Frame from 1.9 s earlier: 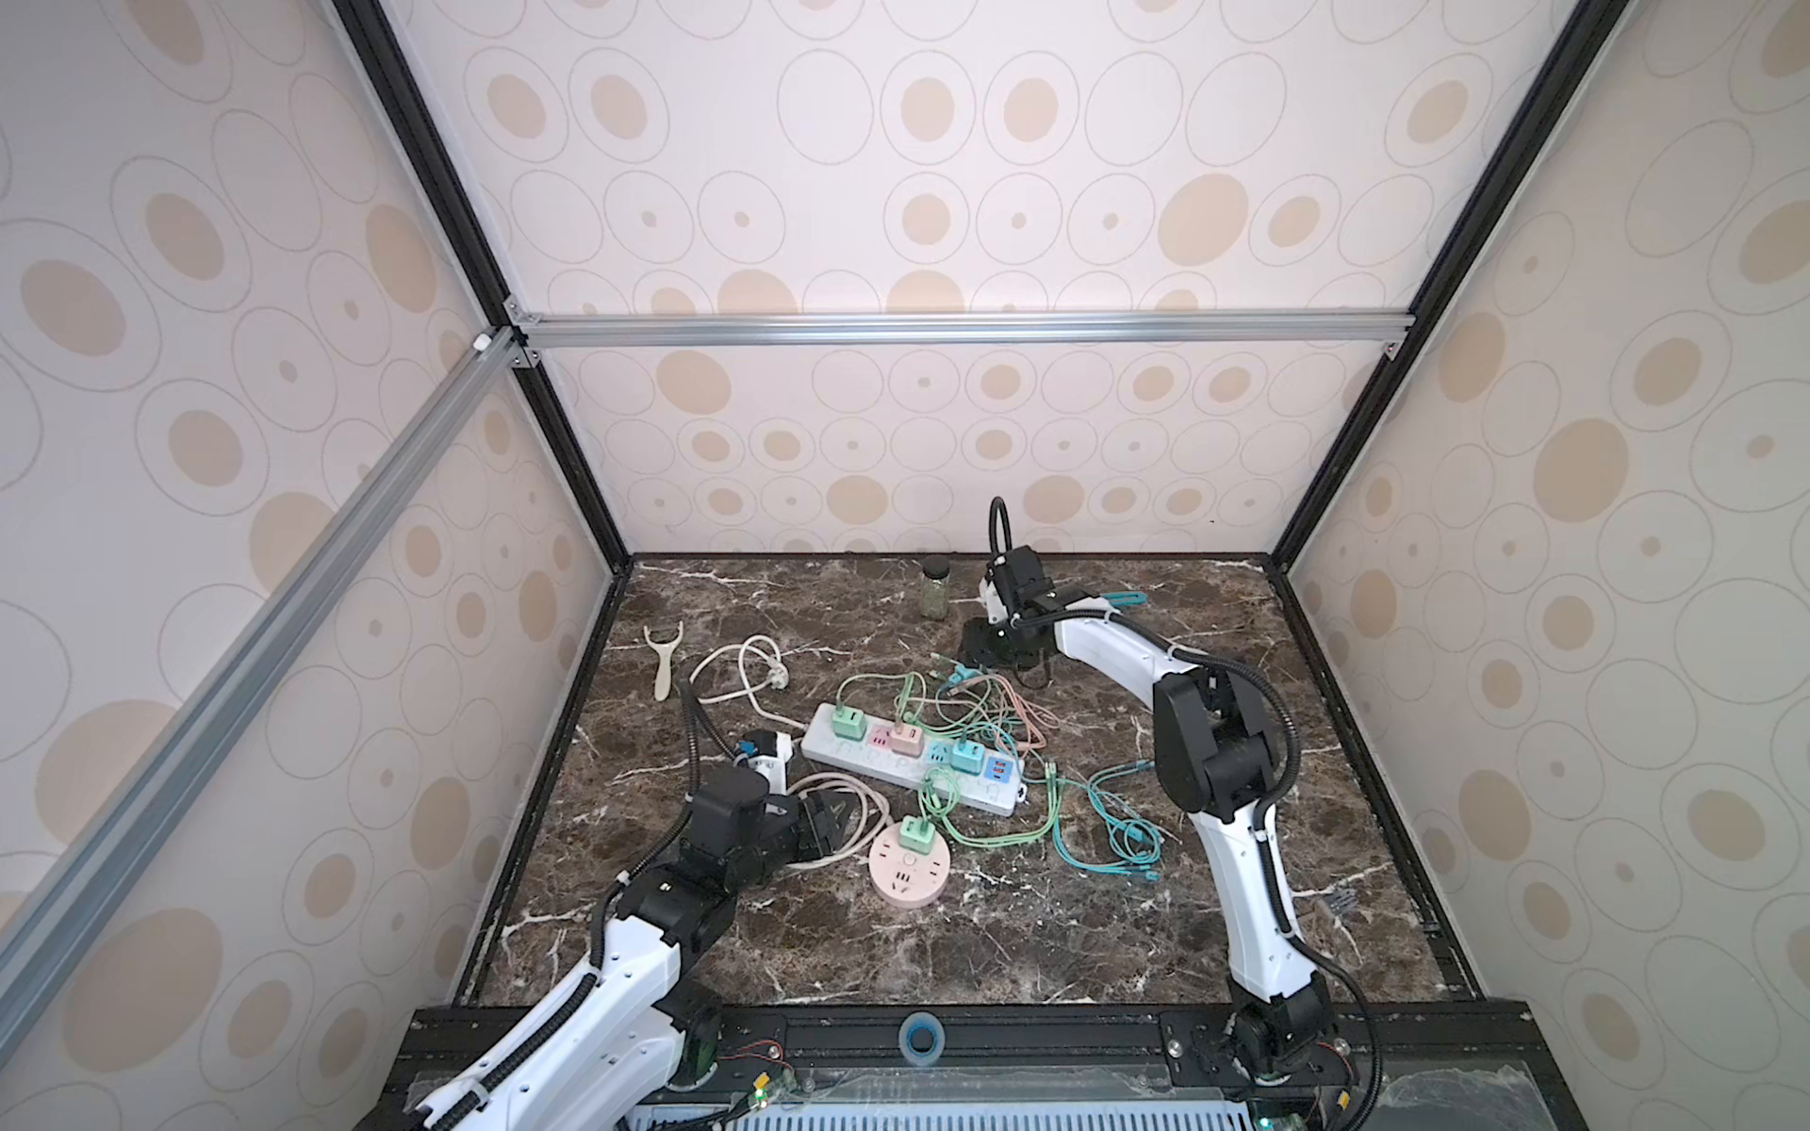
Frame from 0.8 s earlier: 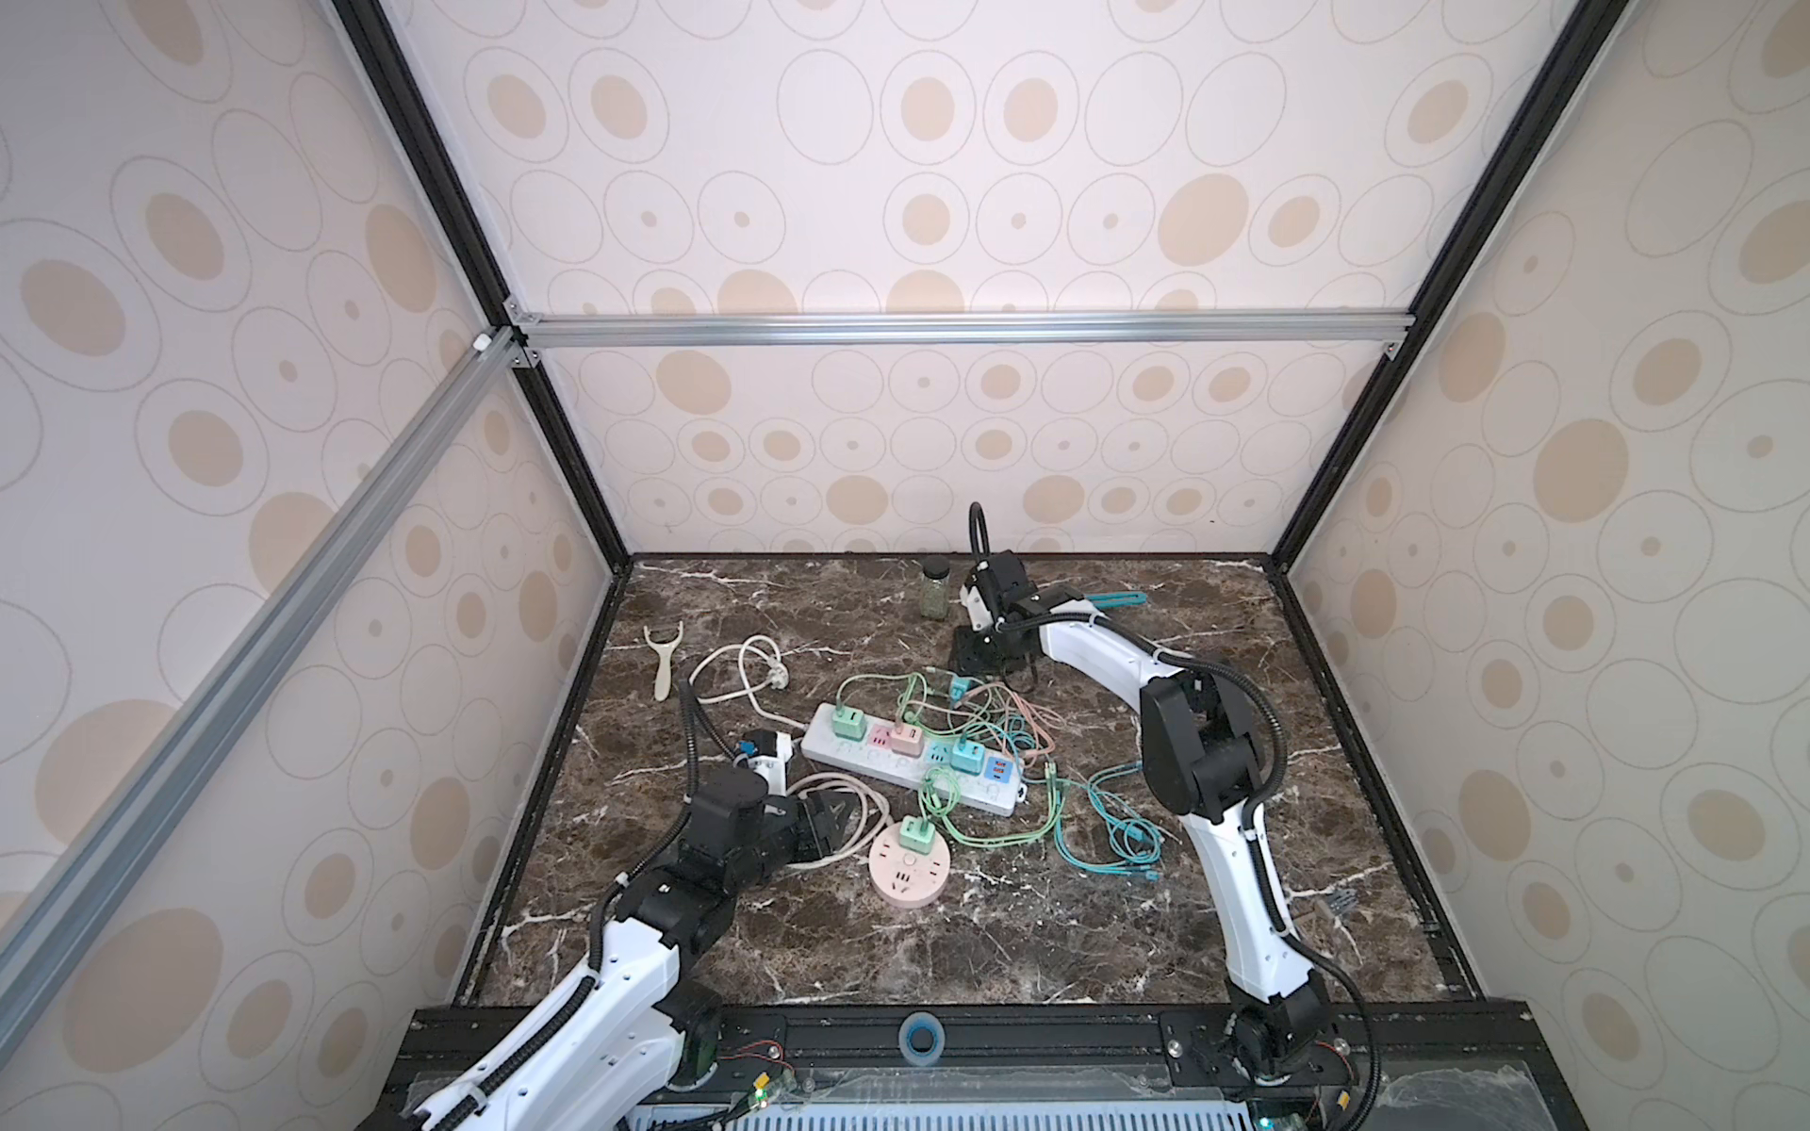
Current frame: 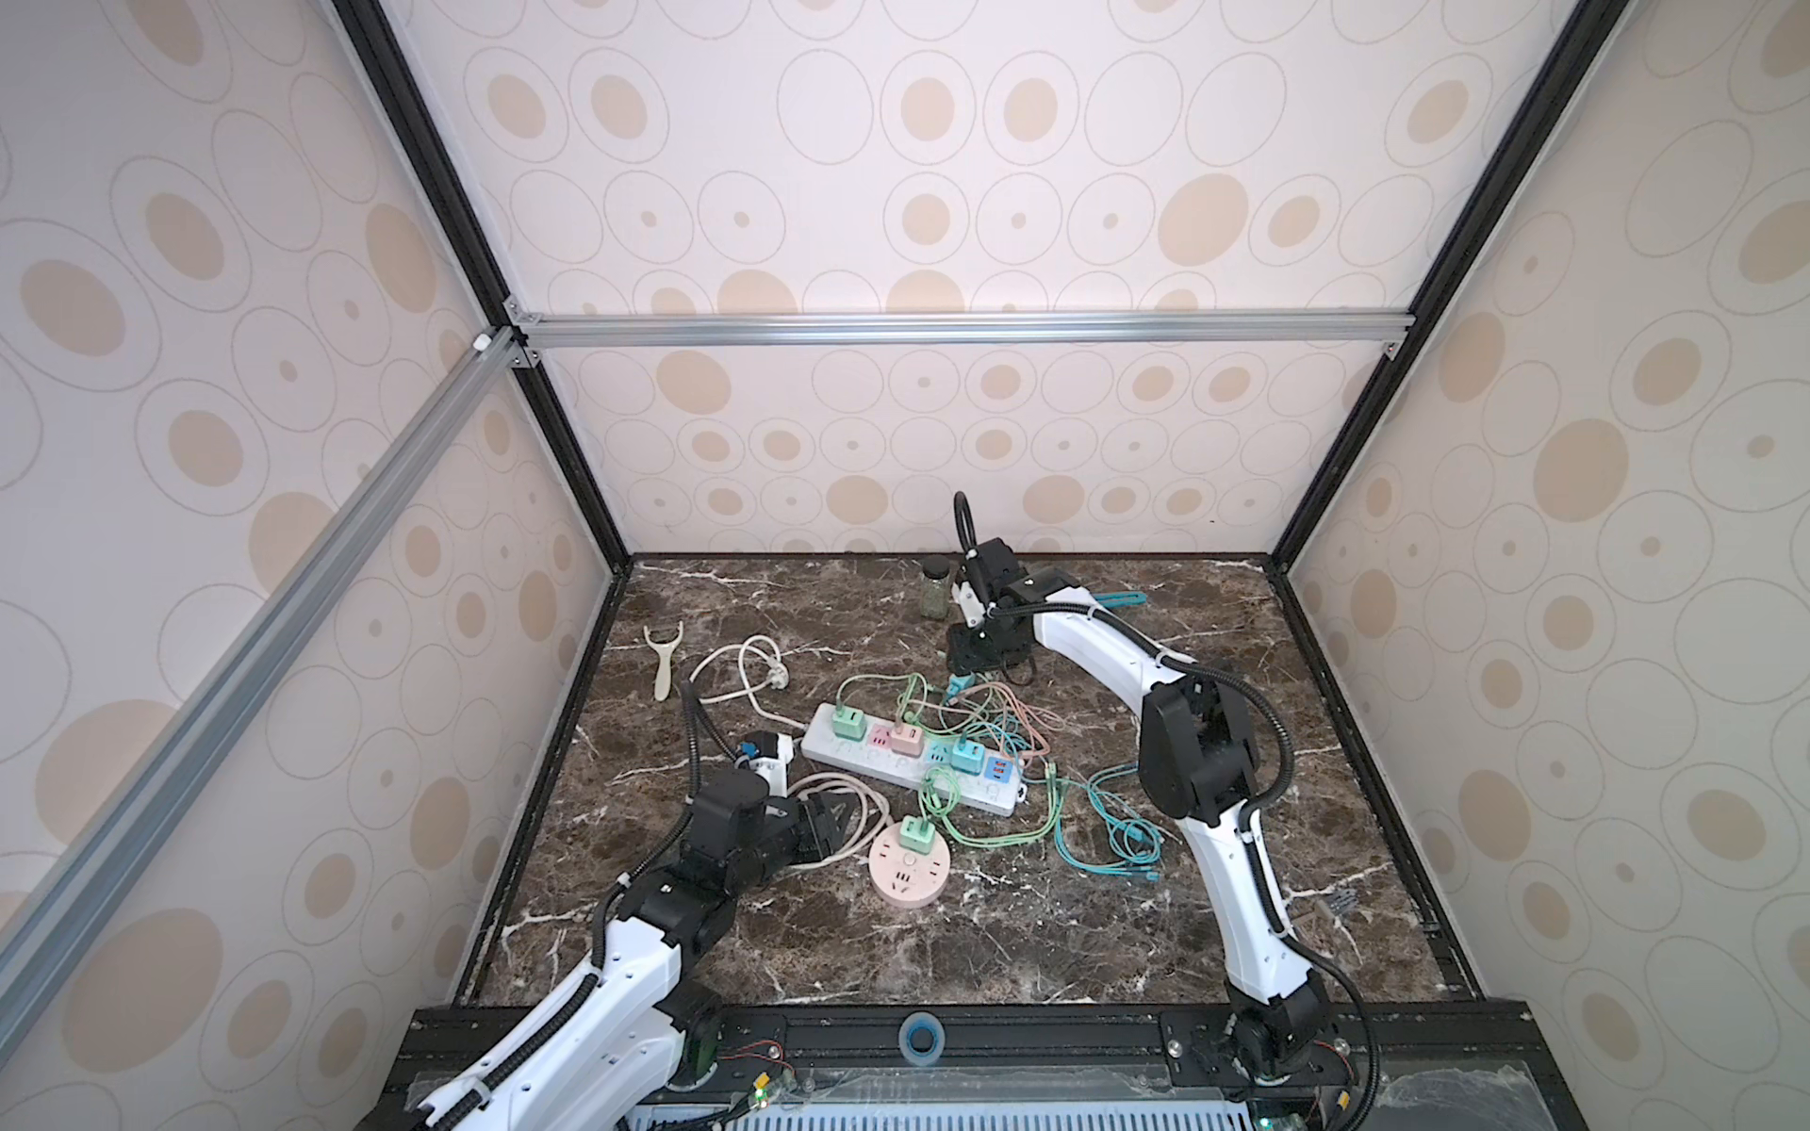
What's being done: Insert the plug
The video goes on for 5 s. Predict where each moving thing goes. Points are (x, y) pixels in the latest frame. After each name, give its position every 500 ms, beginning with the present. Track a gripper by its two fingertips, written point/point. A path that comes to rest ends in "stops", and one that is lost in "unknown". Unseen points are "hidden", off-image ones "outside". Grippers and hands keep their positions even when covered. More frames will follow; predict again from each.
teal charger plug: (956, 681) (954, 683) hidden hidden hidden hidden (964, 667) (964, 670) (966, 673) (970, 679) (970, 618)
robot's right gripper: (948, 667)/(974, 663) (939, 681)/(970, 677) (937, 675)/(969, 673) (941, 679)/(973, 680) (938, 672)/(971, 677) (944, 664)/(978, 670) (948, 641)/(984, 649) (955, 646)/(991, 654) (957, 654)/(987, 662) (962, 659)/(976, 663) (958, 631)/(972, 632)

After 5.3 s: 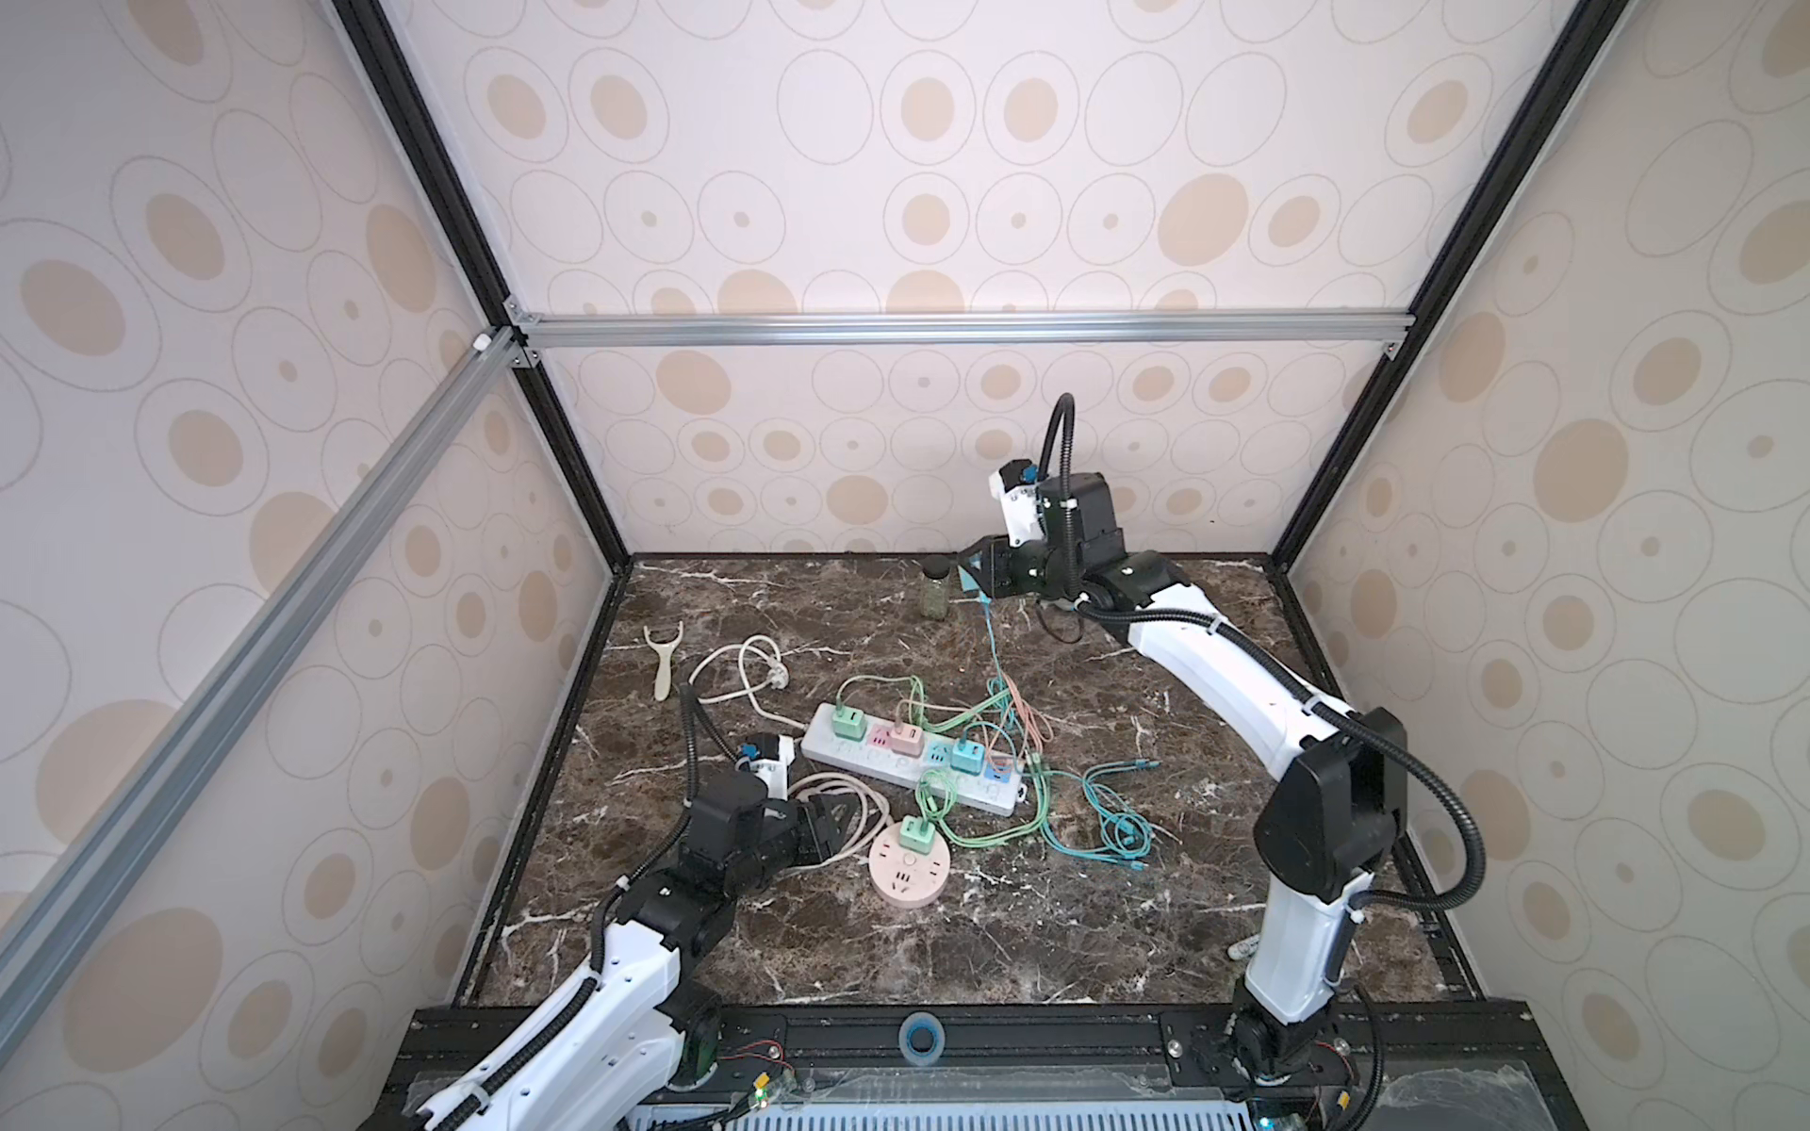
teal charger plug: (970, 577) (998, 529) (1064, 462) (1105, 425) (1105, 439) (1104, 451) (1113, 448) (1121, 443) (1116, 453) (1126, 458) (1134, 458)
light green cable: (925, 701) (945, 696) (960, 667) (971, 653) (976, 661) (976, 677) (962, 702) (956, 715) stops
coiled teal cable: (1106, 820) (1092, 797) (1074, 769) (1063, 751) (1067, 752) stops
robot's left gripper: (824, 809)/(854, 802) (824, 809)/(854, 802) (824, 809)/(854, 802) (824, 809)/(854, 802) (843, 716)/(877, 720) (956, 633)/(986, 652) (1013, 629)/(1040, 650) (945, 675)/(981, 699) (953, 654)/(986, 675) (955, 694)/(974, 706) (953, 679)/(956, 680)
robot's right gripper: (961, 557)/(975, 555) (987, 514)/(1003, 509) (1032, 470)/(1050, 462) (1111, 397)/(1134, 387) (1094, 442)/(1115, 433) (1097, 437)/(1118, 429) (1094, 443)/(1115, 434) (1120, 421)/(1142, 414) (1115, 437)/(1136, 429) (1120, 447)/(1142, 438) (1129, 448)/(1151, 440)

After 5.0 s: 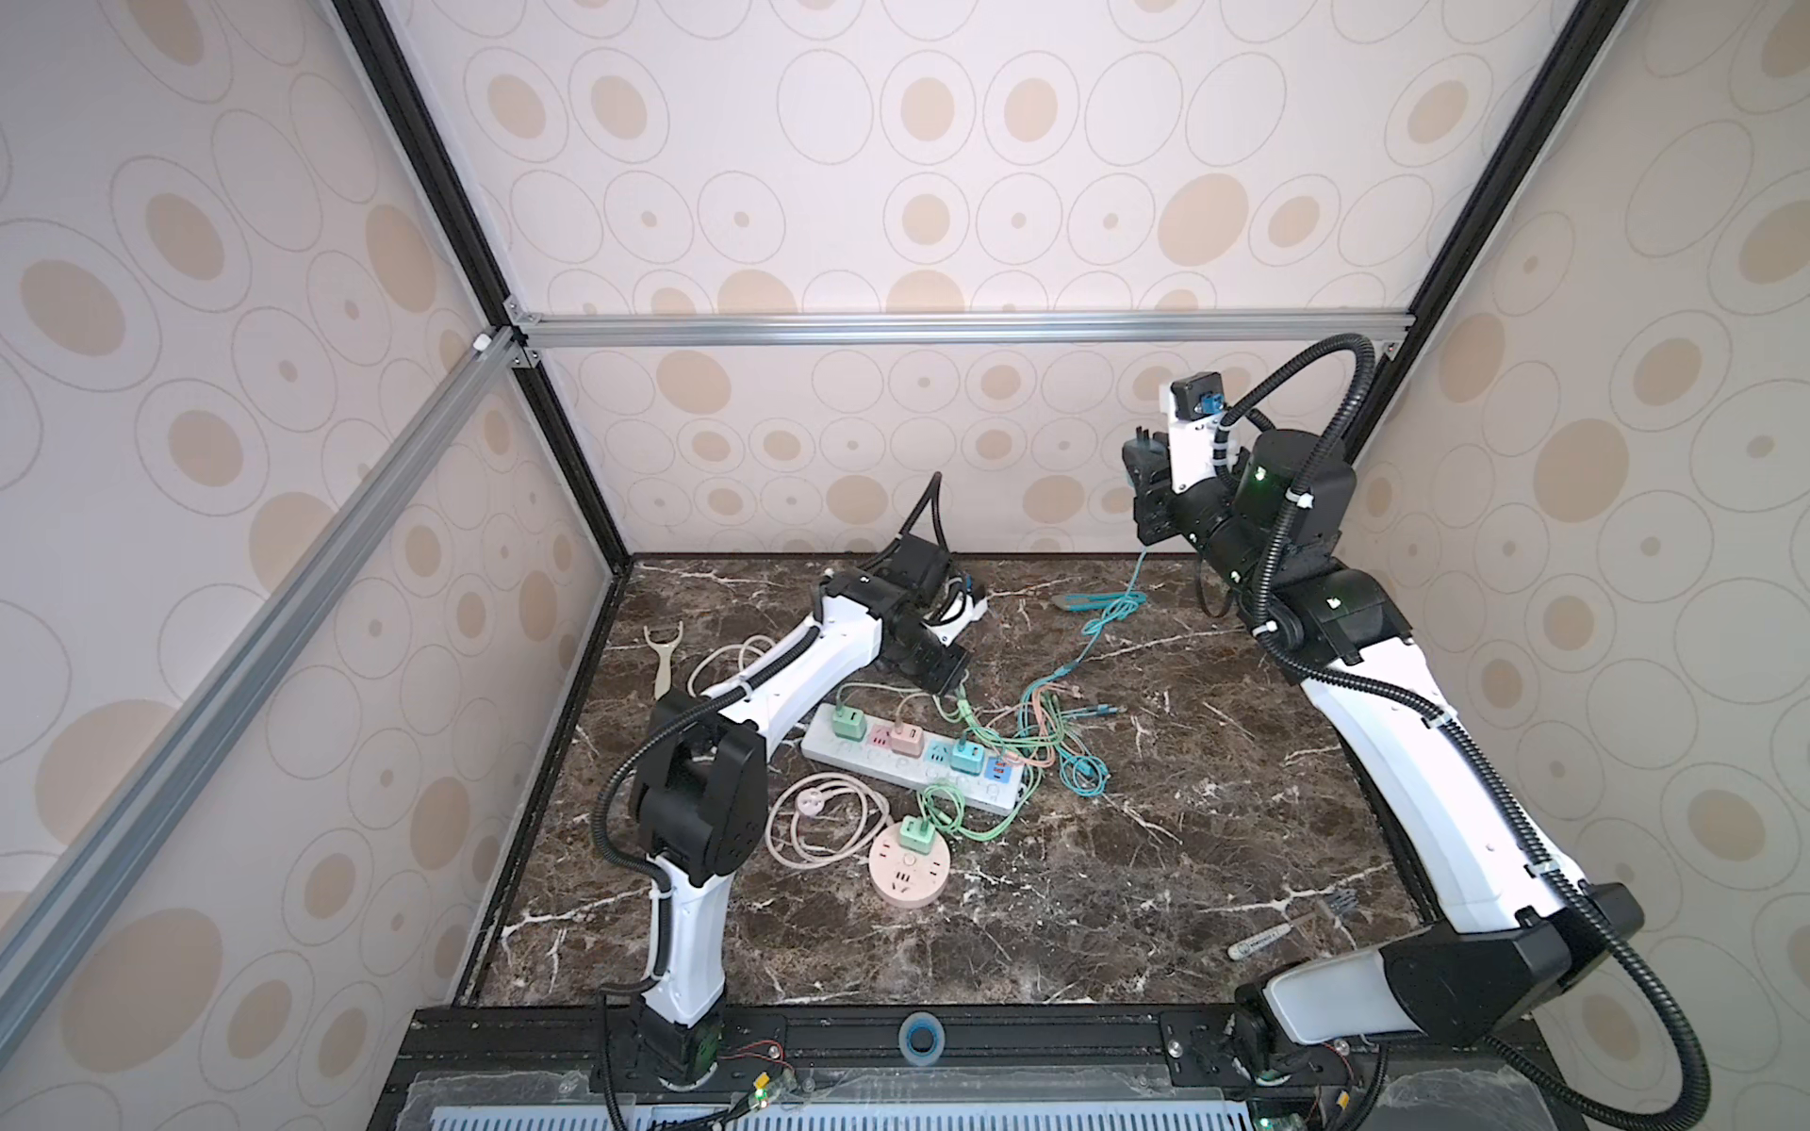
teal charger plug: (1134, 458) (1172, 446) (1210, 434) (1247, 421) (1235, 421) (1238, 426) (1249, 428) (1261, 424) (1357, 365) (1332, 463) (1285, 577)
light green cable: (945, 707) (925, 697) (905, 688) (885, 679) (891, 685) (891, 687) hidden hidden hidden hidden (894, 681)
pink cable: (1035, 732) (1042, 734) (1048, 736) (1055, 738) (1055, 738) (1058, 738) (1064, 738) (1069, 738) (1069, 735) (1040, 715) (1010, 699)
robot's left gripper: (953, 679)/(956, 680) (885, 623)/(887, 623) (839, 605)/(841, 605) (834, 622)/(867, 619) (926, 627)/(961, 645) (1020, 708)/(1044, 733) (1034, 707)/(1059, 731) (1046, 734)/(1046, 734) (1039, 718)/(1040, 718) (1016, 658)/(1018, 659) (984, 642)/(1019, 654)
robot's right gripper: (1129, 448)/(1151, 440) (1162, 437)/(1186, 429) (1189, 431)/(1214, 422) (1235, 408)/(1263, 400) (1221, 409)/(1249, 400) (1223, 415)/(1251, 407) (1239, 415)/(1267, 406) (1246, 412)/(1275, 403) (1332, 353)/(1369, 343) (1365, 451)/(1401, 443) (1268, 577)/(1295, 571)

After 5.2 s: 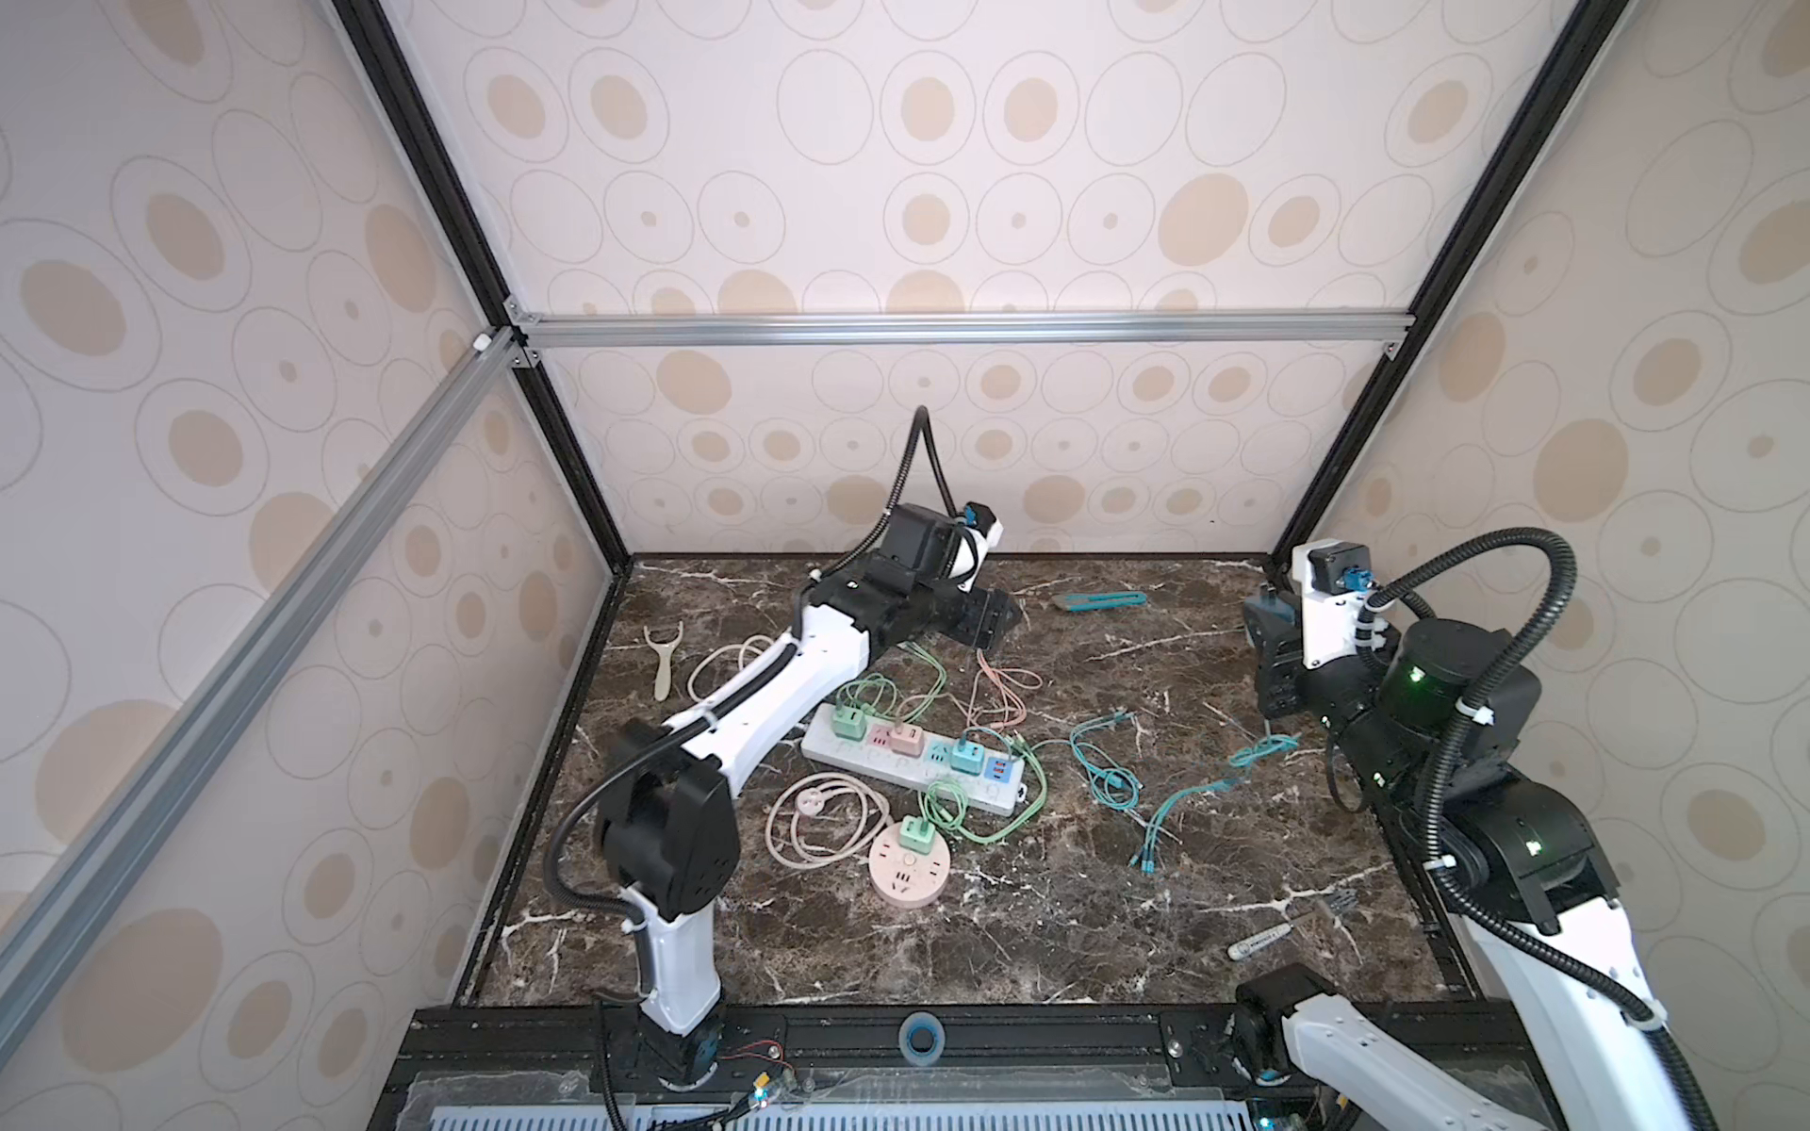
teal charger plug: (1267, 622) (1173, 722) (1095, 816) (1055, 857) (1055, 857) (1065, 859) (1069, 860) (1069, 860) (1069, 860) (1060, 829) (1047, 781)
robot's left gripper: (972, 598)/(1016, 613) (937, 641)/(981, 661) (878, 660)/(930, 682) (864, 685)/(916, 705) (845, 688)/(900, 708) (835, 687)/(890, 707) (831, 689)/(887, 709) (832, 690)/(887, 709) (834, 691)/(888, 710) (849, 705)/(901, 724) (914, 731)/(945, 753)
robot's right gripper: (1248, 604)/(1273, 597) (1155, 705)/(1173, 698) (1079, 807)/(1092, 805) (1033, 837)/(1044, 836) (1038, 832)/(1060, 829) (1055, 821)/(1080, 811) (1040, 841)/(1087, 831) (1045, 856)/(1093, 856) (1050, 859)/(1082, 861) (1049, 841)/(1076, 835) (1036, 792)/(1056, 768)

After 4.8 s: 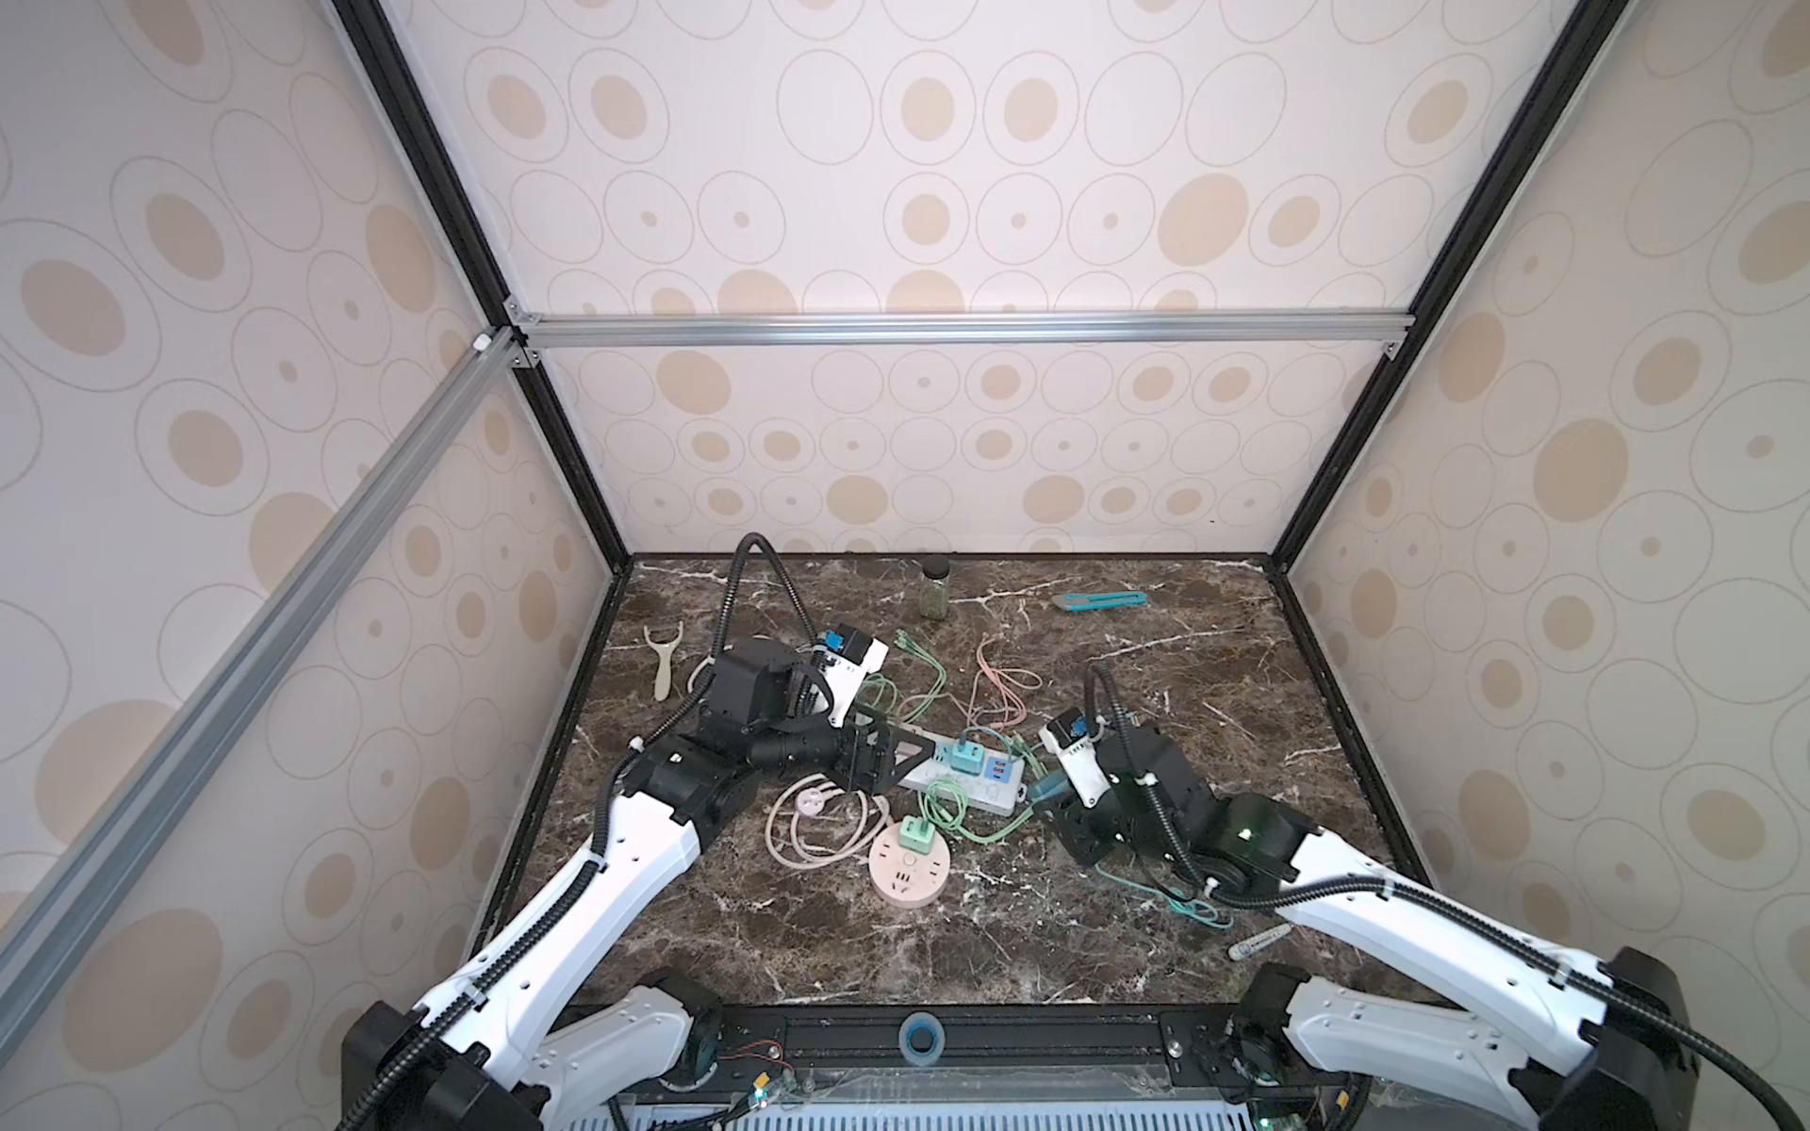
teal charger plug: (1049, 795) (1024, 770) (968, 762) (945, 765) (958, 760) (982, 722) (983, 672) (975, 680) stops
robot's left gripper: (889, 722)/(930, 744) (929, 746)/(952, 767) (954, 765)/(972, 780) (961, 770)/(974, 779) (966, 764)/(973, 768) (972, 722)/(980, 727) (972, 672)/(978, 682) (968, 682)/(971, 694) stops
robot's right gripper: (1038, 806)/(1061, 789) (1026, 780)/(1042, 750) (987, 776)/(996, 741) (968, 784)/(974, 748) (966, 776)/(973, 740) (1024, 751)/(1060, 697) (994, 754)/(1007, 725) (998, 710)/(997, 683) (999, 694)/(993, 669) (984, 687)/(979, 666) (973, 688)/(970, 673)

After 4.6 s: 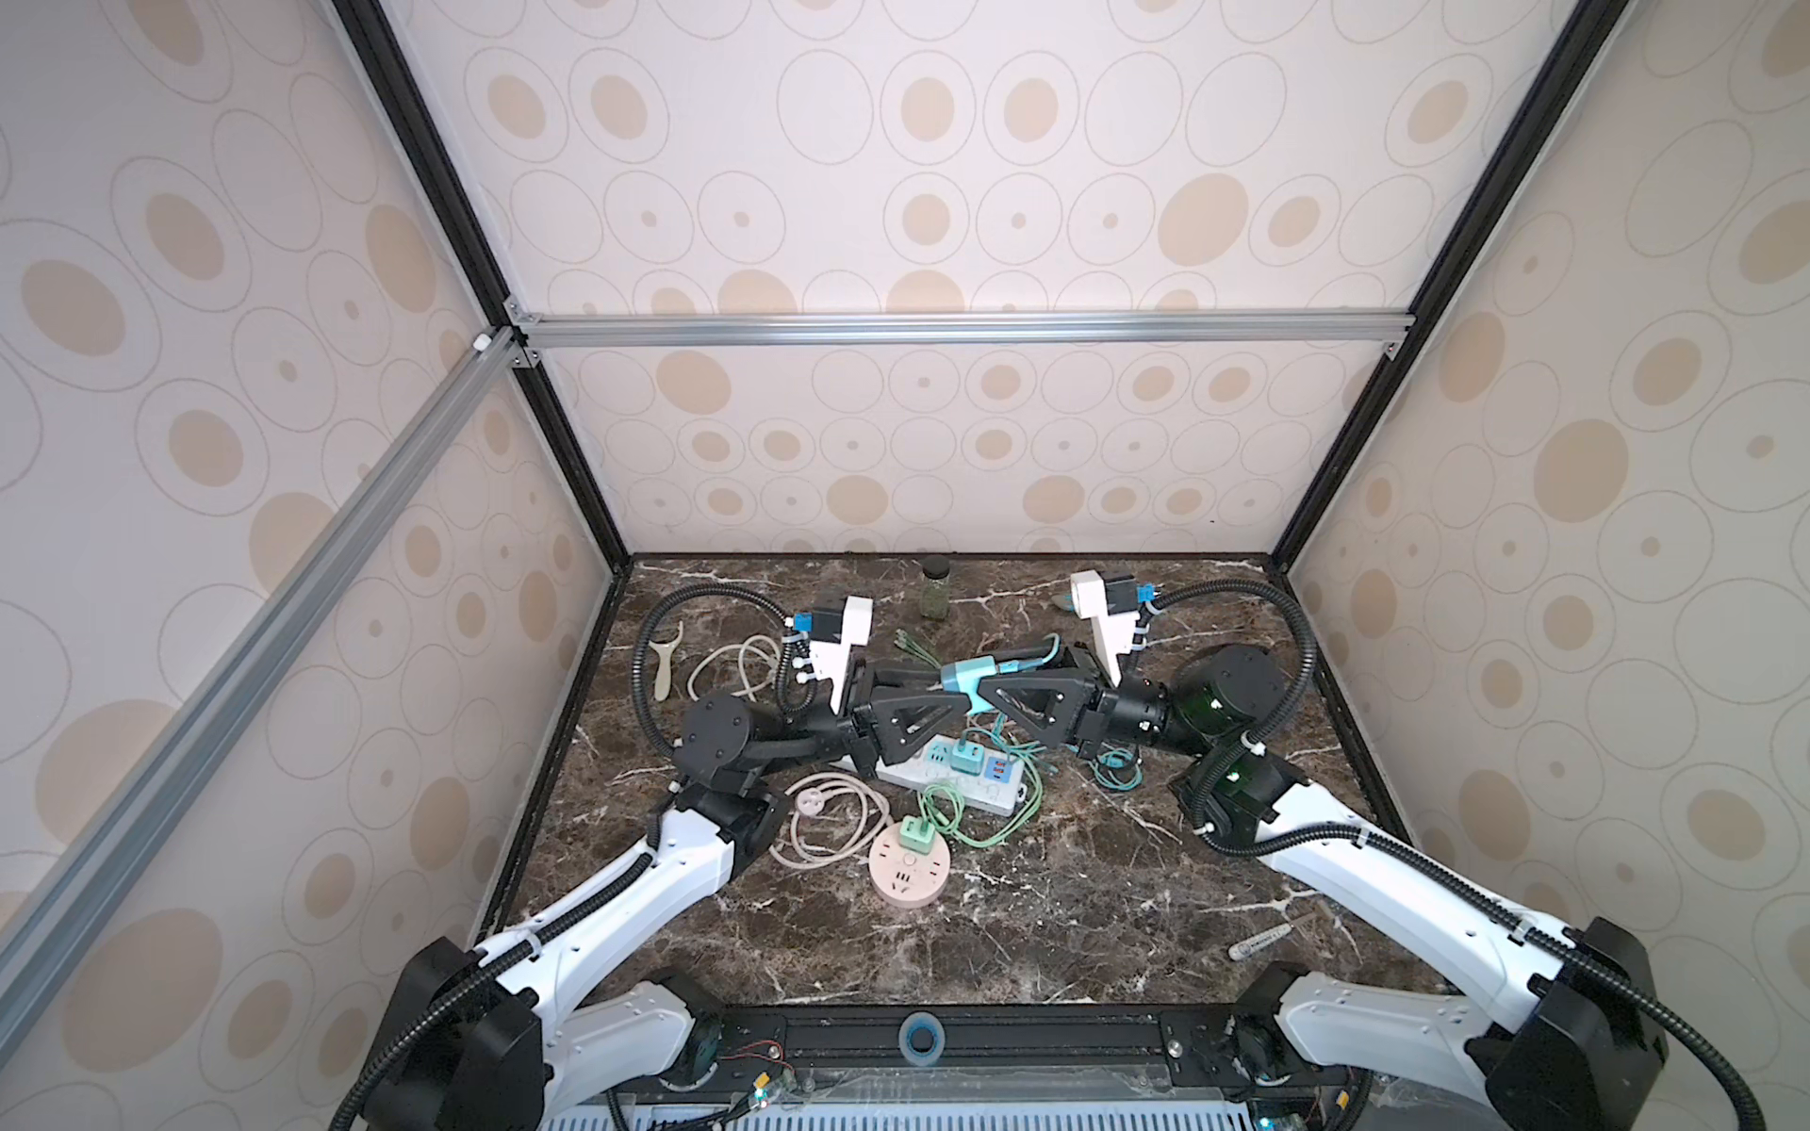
teal charger plug: (967, 684) (967, 684) (1005, 689) (1020, 736) (978, 838) (921, 870) (904, 871) stops
robot's left gripper: (966, 689)/(966, 702) (965, 688)/(965, 702) (945, 701)/(951, 737) (883, 727)/(913, 743) (827, 819)/(860, 813) (831, 864)/(862, 856) (854, 858)/(877, 854) stops
robot's right gripper: (982, 687)/(977, 667) (973, 687)/(970, 673) (988, 694)/(990, 680) (1031, 705)/(1040, 690) (972, 845)/(979, 827) (913, 877)/(919, 858) (894, 881)/(899, 863) stops

